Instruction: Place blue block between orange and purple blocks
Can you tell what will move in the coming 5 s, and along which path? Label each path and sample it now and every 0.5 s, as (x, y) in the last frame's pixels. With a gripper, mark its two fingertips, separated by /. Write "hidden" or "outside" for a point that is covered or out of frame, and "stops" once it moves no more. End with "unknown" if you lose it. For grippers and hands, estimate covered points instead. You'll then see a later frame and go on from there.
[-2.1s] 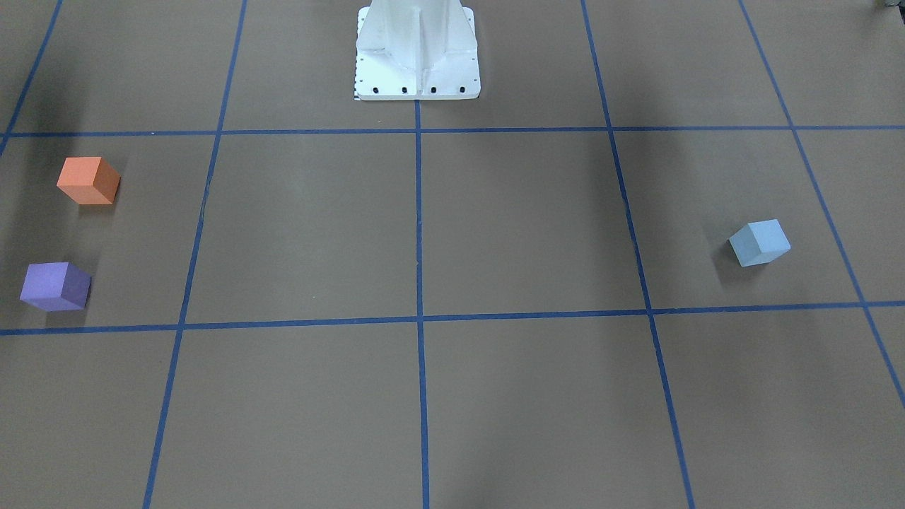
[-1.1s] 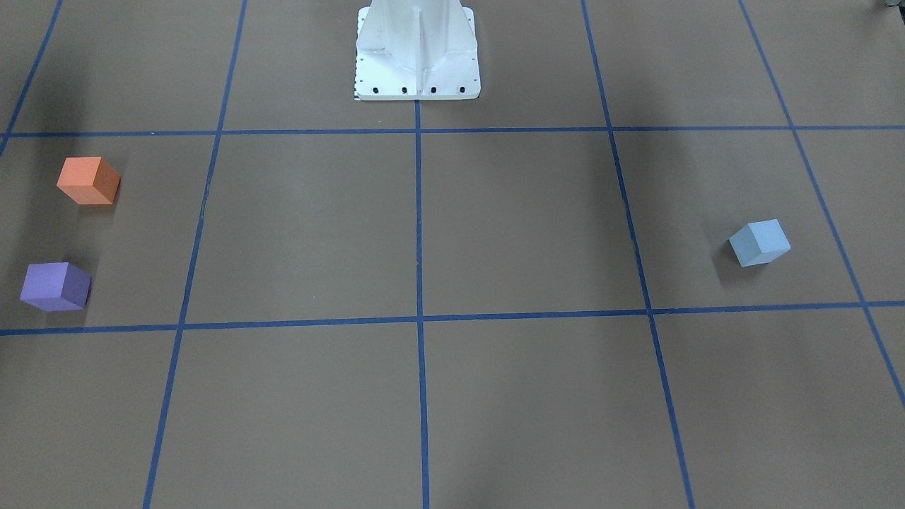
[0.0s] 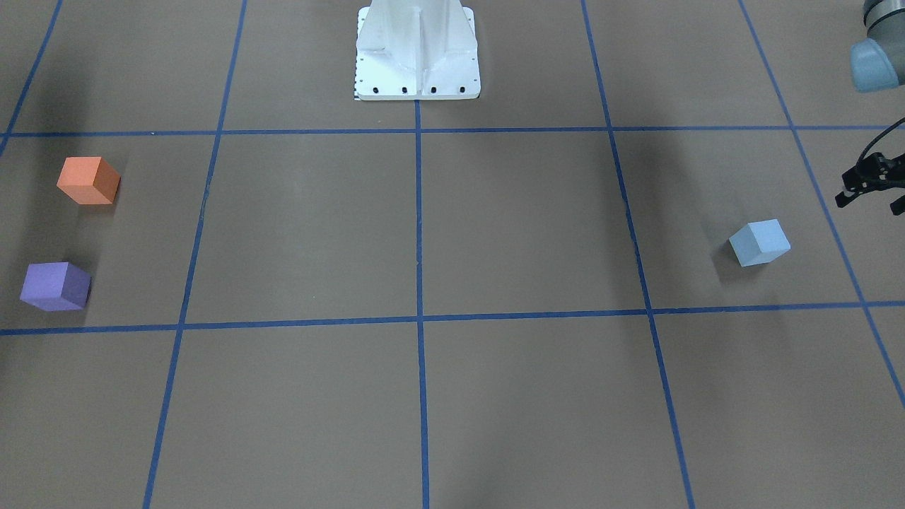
light blue block: (759, 242) (759, 242) (759, 242) (759, 242) (750, 242) (724, 243) (619, 237) (513, 231) (413, 225) stops
robot's left gripper: (893, 211)/(841, 203) (830, 218)/(785, 220) (794, 224)/(748, 227) (782, 237)/(737, 237) (769, 246)/(736, 245) (735, 245)/(705, 244) (595, 237)/(564, 236) (466, 232)/(436, 231) (433, 226)/(402, 225) (439, 230)/(393, 226) (536, 241)/(481, 233)

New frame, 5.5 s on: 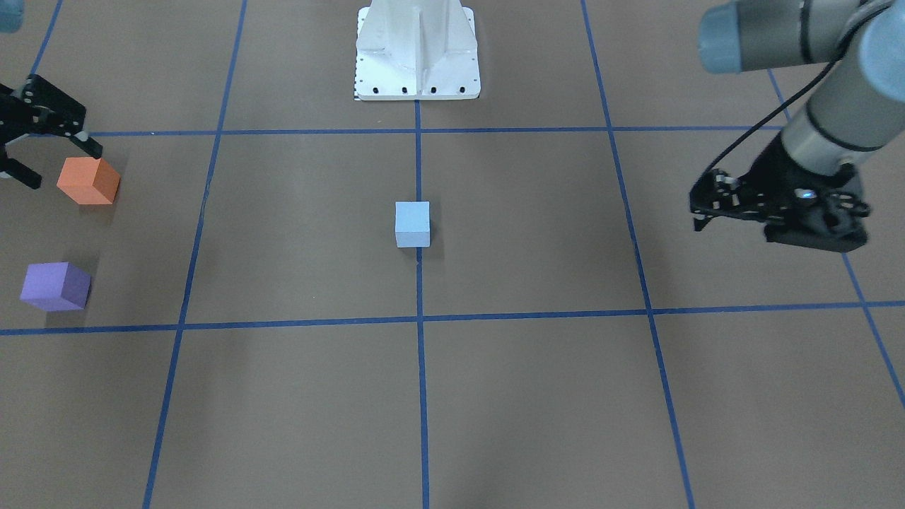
light blue block: (413, 225) (413, 225) (413, 225) (413, 225) (413, 225) (414, 225) (416, 226) (358, 207) (235, 205) (112, 203) (73, 210)
robot's left gripper: (759, 237)/(693, 226) outside/(875, 188) outside outside outside outside outside outside outside stops
robot's right gripper: (95, 155)/(38, 183) (231, 165)/(171, 187) (361, 160)/(303, 175) (435, 194)/(384, 204) (439, 216)/(391, 223) (437, 220)/(392, 226) (431, 227)/(401, 231) (386, 206)/(353, 211) (256, 205)/(219, 214) (127, 204)/(90, 210) (82, 211)/(48, 215)

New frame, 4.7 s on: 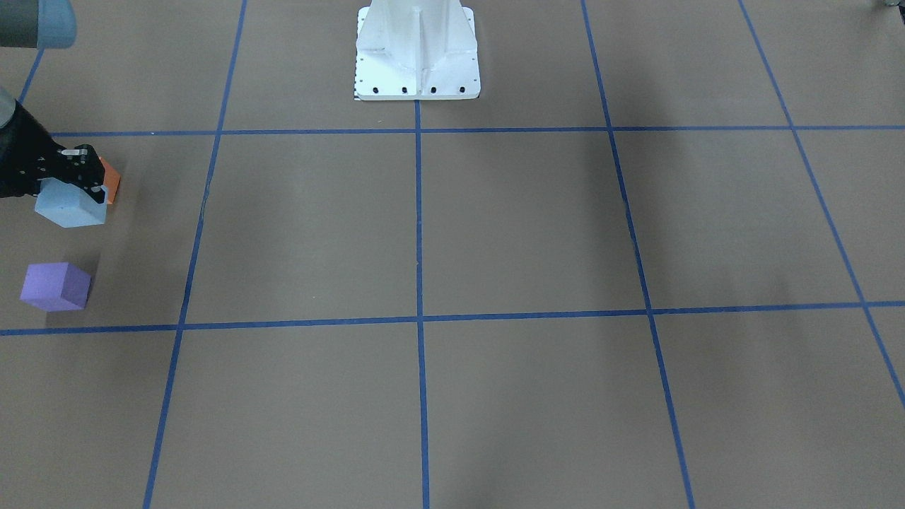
light blue block: (72, 202) (73, 213) (74, 225) (75, 236) stops
robot's right gripper: (104, 201)/(68, 206) (78, 221)/(46, 224) (91, 237)/(61, 238) (103, 233)/(62, 237) (44, 213)/outside outside outside stops

